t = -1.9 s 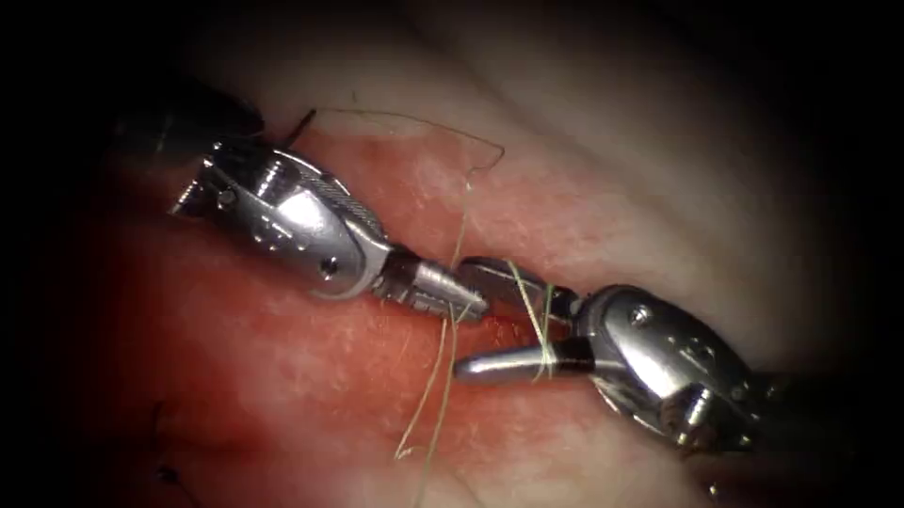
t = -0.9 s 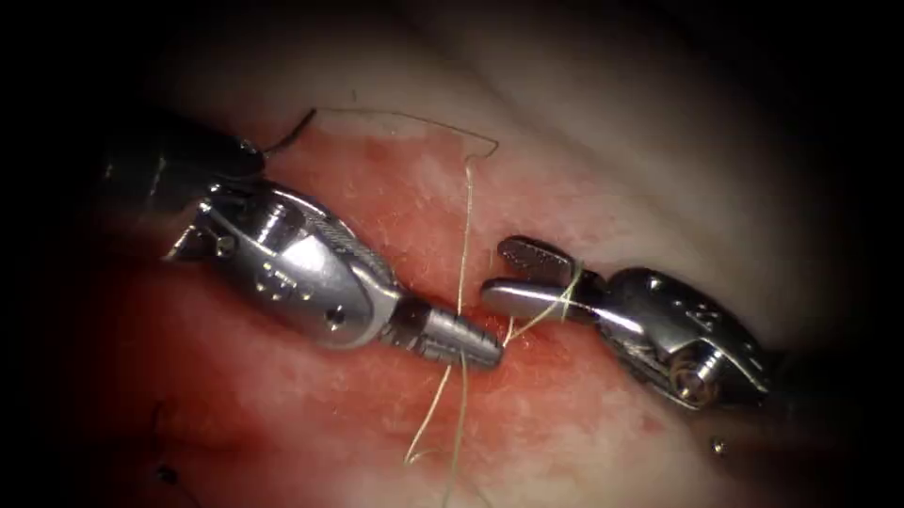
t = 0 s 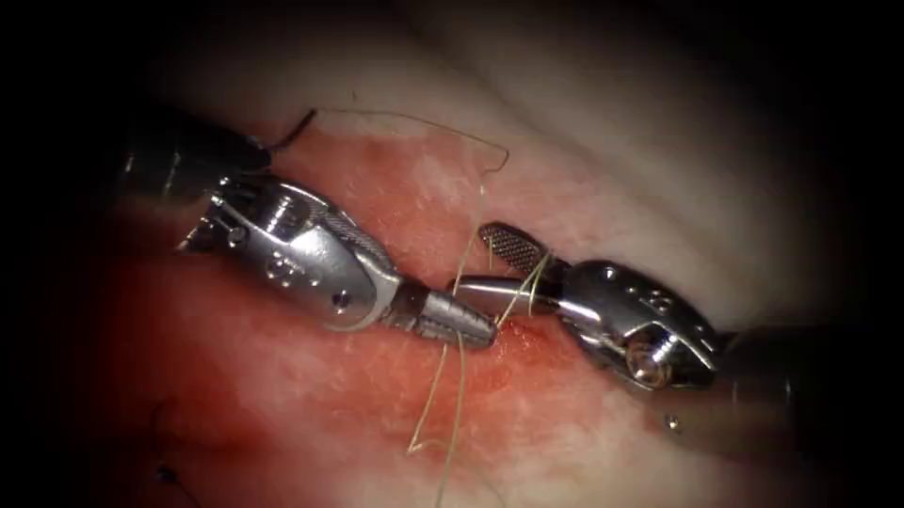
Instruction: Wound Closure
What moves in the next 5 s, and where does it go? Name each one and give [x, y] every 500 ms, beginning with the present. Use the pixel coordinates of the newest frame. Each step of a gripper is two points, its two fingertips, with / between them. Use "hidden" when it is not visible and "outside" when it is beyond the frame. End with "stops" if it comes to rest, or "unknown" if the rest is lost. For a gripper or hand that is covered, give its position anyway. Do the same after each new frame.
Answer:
pale green suture thread: [460, 303] [449, 301] [438, 299] [446, 286] [466, 267] [486, 263] [511, 277] [512, 280] [514, 284] [512, 282] [511, 271]
left gripper: [496, 329]/[490, 341] [481, 277]/[476, 291] [466, 225]/[462, 240] outside outside outside outside outside outside outside outside
right gripper: [480, 230]/[451, 286] [478, 248]/[459, 286] [477, 265]/[467, 285] [459, 302]/[452, 313] [431, 350]/[422, 361] [426, 375]/[416, 384] [434, 380]/[423, 389] [430, 393]/[419, 404] [424, 407]/[412, 418] [429, 411]/[376, 469] outside

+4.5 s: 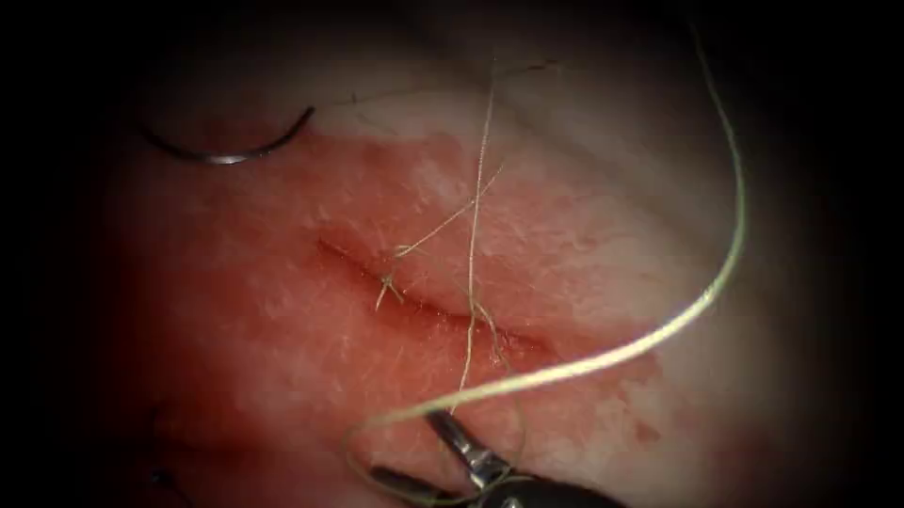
pale green suture thread: [511, 282] [511, 270] [524, 269] [514, 275] [488, 283] [463, 291] [452, 294] [442, 289] [402, 283] [390, 279] [393, 275]
left gripper: outside outside outside outside outside [434, 212]/[432, 234] [430, 212]/[430, 234] [438, 197]/[437, 221] [476, 201]/[475, 226] [471, 201]/[470, 225] [473, 209]/[472, 233]
right gripper: [429, 411]/[373, 473] outside outside outside outside [533, 306]/[492, 398] [535, 354]/[495, 431] [486, 367]/[479, 387] [246, 379]/[242, 391] [190, 341]/[166, 402] [257, 365]/[229, 458]

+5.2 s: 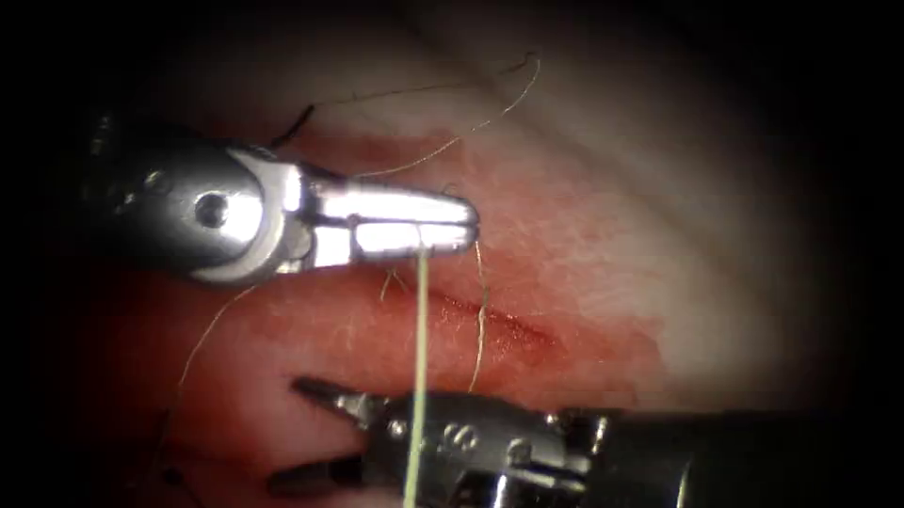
pale green suture thread: [395, 274] [393, 267] [390, 260] [379, 266] [364, 274] [379, 271] [396, 271] [408, 275] [414, 279] [405, 277] [393, 274]
left gripper: [476, 213]/[475, 237] [483, 303]/[480, 327] [490, 394]/[486, 416] [451, 363]/[449, 384] [395, 305]/[395, 323] [386, 278]/[386, 294] [412, 274]/[412, 290] [428, 264]/[428, 281] [427, 257]/[427, 273] [419, 291]/[419, 307] [410, 334]/[410, 351]
right gripper: [294, 384]/[268, 484] [341, 325]/[328, 381] [388, 265]/[387, 278] [380, 244]/[380, 259] [377, 227]/[377, 246] [403, 254]/[404, 275] [427, 311]/[447, 342] [427, 298]/[505, 382] [434, 372]/[510, 438] [444, 394]/[491, 433] [456, 404]/[465, 413]

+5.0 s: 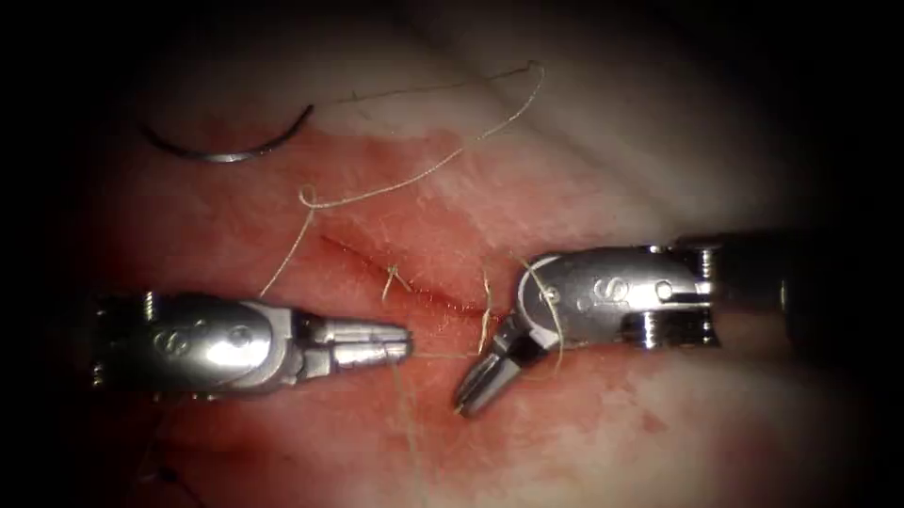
pale green suture thread: [393, 274] [372, 265] [381, 290] [390, 299] [391, 299] [407, 302] [423, 308] [431, 318] [445, 306] [474, 294] [492, 291]
left gripper: [410, 334]/[410, 351] [369, 498]/[366, 506] outside outside outside outside outside [306, 479]/[299, 486] [398, 351]/[395, 377] [517, 271]/[515, 292] [545, 251]/[543, 269]
right gripper: [456, 404]/[465, 413] [469, 341]/[479, 351] [482, 302]/[491, 314] [482, 286]/[491, 298] [486, 256]/[494, 269] [501, 223]/[518, 273] [532, 213]/[555, 297] [596, 268]/[609, 363] [569, 234]/[566, 286] [566, 254]/[564, 266] [574, 270]/[572, 281]

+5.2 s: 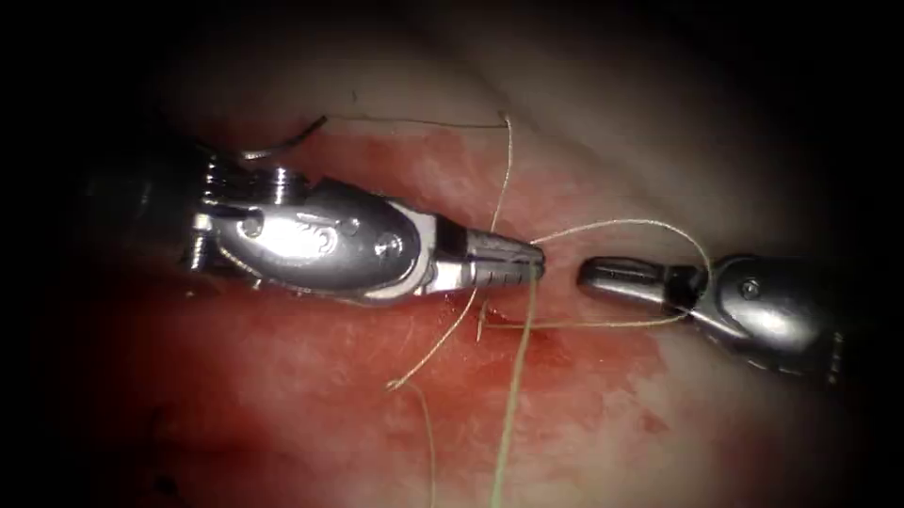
pale green suture thread: [494, 291] [497, 302] [497, 301] [493, 299] [487, 299] [487, 299] [485, 299] [485, 300] [495, 301] [513, 286] [527, 287]
left gripper: [542, 255]/[541, 272] [560, 288]/[558, 305] [566, 335]/[564, 351] [572, 357]/[570, 374] [563, 364]/[561, 381] [555, 367]/[554, 384] [545, 367]/[544, 385] [532, 340]/[531, 358] [509, 204]/[506, 221] [508, 101]/[506, 116] [505, 44]/[503, 56]
right gripper: [581, 268]/[578, 279] [554, 255]/[548, 274] [540, 220]/[519, 268] [538, 205]/[507, 263] [513, 221]/[487, 281] [530, 233]/[504, 292] [529, 248]/[515, 282] [528, 267]/[524, 280] [525, 301]/[523, 313] [506, 328]/[504, 340] [490, 351]/[488, 362]

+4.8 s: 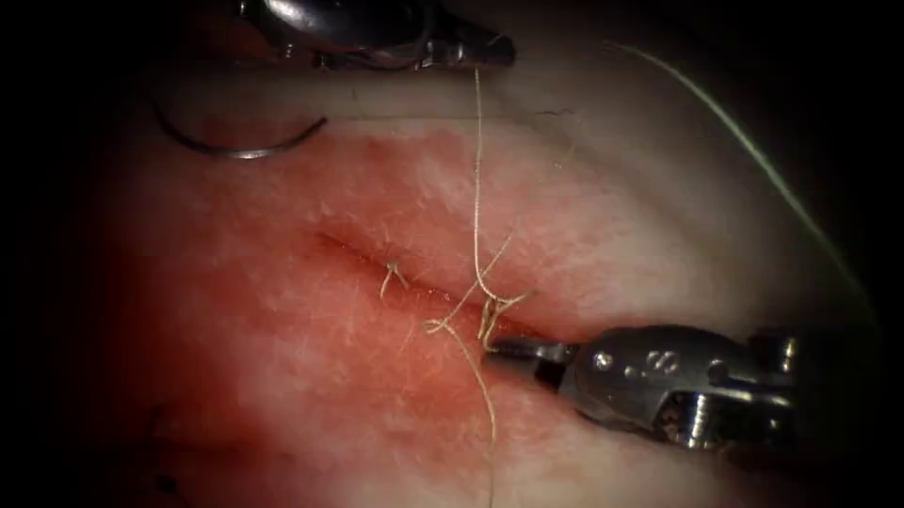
pale green suture thread: [525, 274] [528, 308] [505, 288] [512, 264] [514, 249] [514, 252] [517, 254] [502, 256] [487, 257] [516, 257] [537, 257]
left gripper: [513, 47]/[511, 59] [493, 40]/[490, 52] [489, 13]/[486, 25] outside outside outside outside outside outside outside outside
right gripper: [492, 343]/[489, 354] [487, 363]/[486, 373] [493, 379]/[490, 389] [487, 387]/[484, 398] [485, 394]/[481, 405] [511, 400]/[501, 429] [633, 355]/[599, 455] [543, 269]/[507, 359] [453, 183]/[415, 262] [428, 207]/[393, 284] [429, 214]/[394, 292]

